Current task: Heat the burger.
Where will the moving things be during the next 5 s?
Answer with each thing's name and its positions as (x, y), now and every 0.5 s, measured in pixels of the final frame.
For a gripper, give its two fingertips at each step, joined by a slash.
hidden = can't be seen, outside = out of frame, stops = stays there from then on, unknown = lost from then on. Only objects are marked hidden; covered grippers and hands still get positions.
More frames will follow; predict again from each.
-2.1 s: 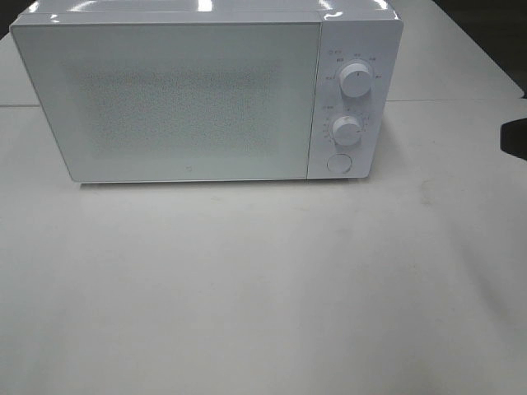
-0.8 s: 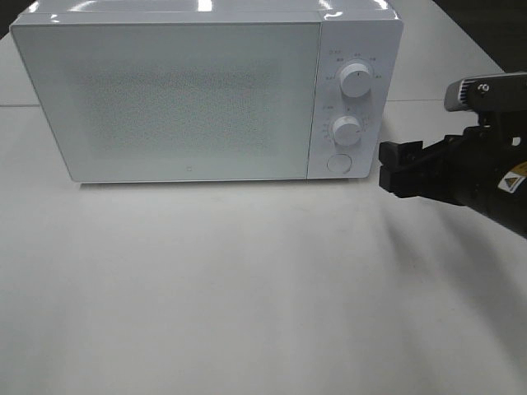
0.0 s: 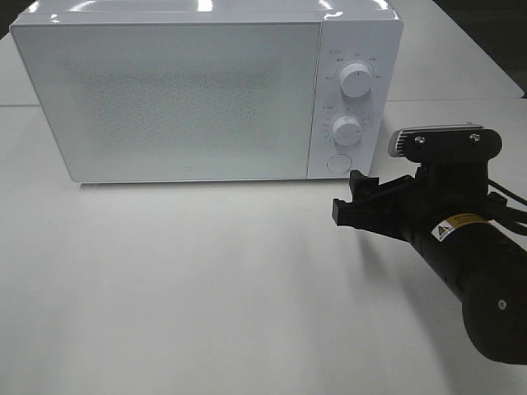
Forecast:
white microwave door: (176, 100) (176, 100) (176, 100) (176, 100) (176, 100) (176, 100) (176, 100) (176, 100) (169, 110) (152, 133) (135, 157)
right gripper: (337, 209)/(354, 179) (361, 196)/(368, 176) (380, 187)/(378, 175) (373, 191)/(372, 180) (356, 189)/(355, 180) (340, 178)/(340, 171) (337, 171)/(337, 164) (336, 168)/(336, 162) stops

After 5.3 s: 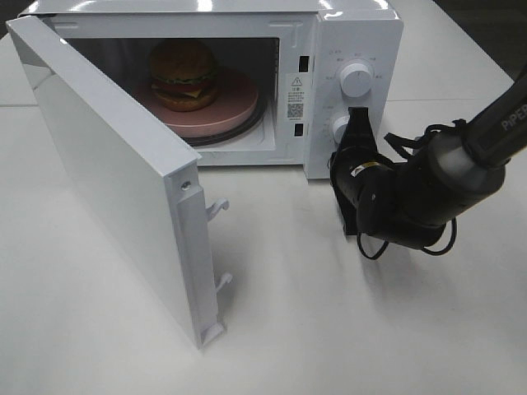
right gripper: (337, 166)/(337, 160) (351, 185)/(351, 178) (335, 193)/(340, 186) (339, 219)/(344, 208) (370, 202)/(374, 195) (396, 188)/(385, 171) (423, 174)/(397, 146) (400, 171)/(371, 138) (355, 176)/(330, 134) (303, 170)/(287, 126) (256, 162)/(248, 119)

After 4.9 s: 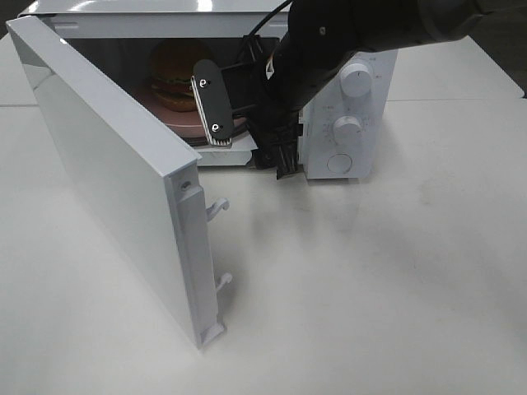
pink plate: (194, 102) (194, 102) (194, 102) (194, 102) (195, 103) (199, 107) (193, 120) (195, 127) (200, 132) (212, 141) (229, 153)
burger: (184, 75) (184, 75) (184, 75) (184, 75) (184, 75) (188, 79) (180, 92) (182, 99) (186, 105) (198, 115) (213, 124)
right gripper: (260, 163)/(252, 119) (239, 160)/(234, 119) (229, 155)/(225, 120) (225, 147)/(222, 120) (222, 140)/(219, 126) (218, 142)/(216, 133) (216, 156)/(214, 146) (227, 160)/(225, 151) (242, 162)/(240, 153) (261, 172)/(259, 162) (284, 187)/(281, 178)

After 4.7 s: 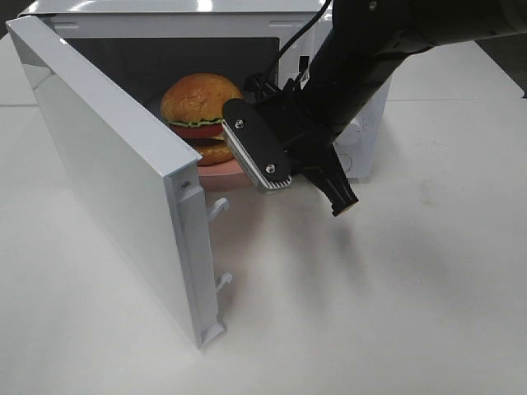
pink plate: (217, 145) (236, 161) (254, 180) (291, 195) (359, 203) (439, 207) (515, 183) (525, 172) (525, 169) hidden hidden
burger: (203, 118) (219, 129) (234, 141) (266, 148) (328, 147) (409, 146) (496, 123) hidden hidden hidden hidden
right gripper: (269, 175)/(267, 166) (293, 200)/(291, 188) (316, 230)/(314, 215) (357, 256)/(345, 237) (423, 279)/(411, 259) (499, 291)/(487, 269) outside outside outside (525, 259)/(525, 244) (523, 282)/(519, 266)

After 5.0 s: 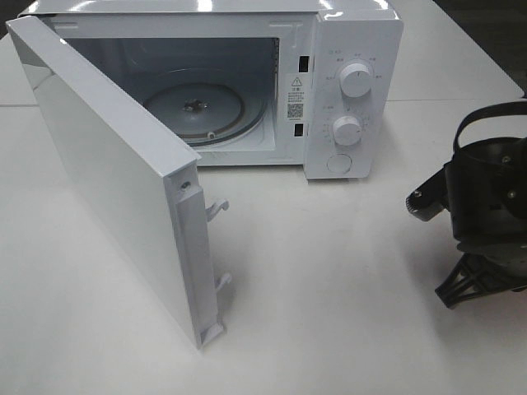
right gripper: (523, 282)/(519, 266) (506, 299)/(508, 282) (497, 307)/(506, 287) (490, 312)/(506, 290) (468, 292)/(493, 279) (456, 263)/(486, 263) (512, 260)/(525, 263) outside outside outside outside

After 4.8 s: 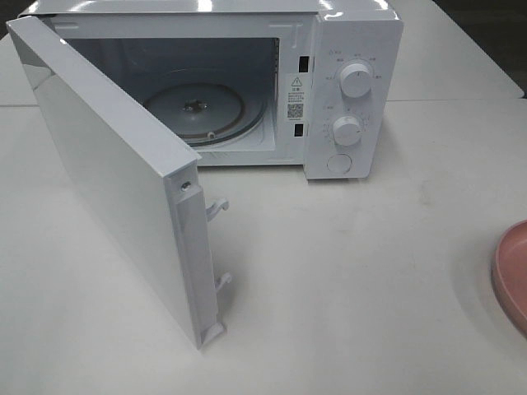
white microwave door: (125, 171) (125, 171) (125, 171) (125, 171) (125, 171) (125, 171) (125, 171) (125, 171) (129, 166) (147, 143) (165, 119)
left gripper: outside outside outside outside outside outside outside outside (34, 139)/(55, 176) (98, 125)/(122, 157) (163, 111)/(189, 138)

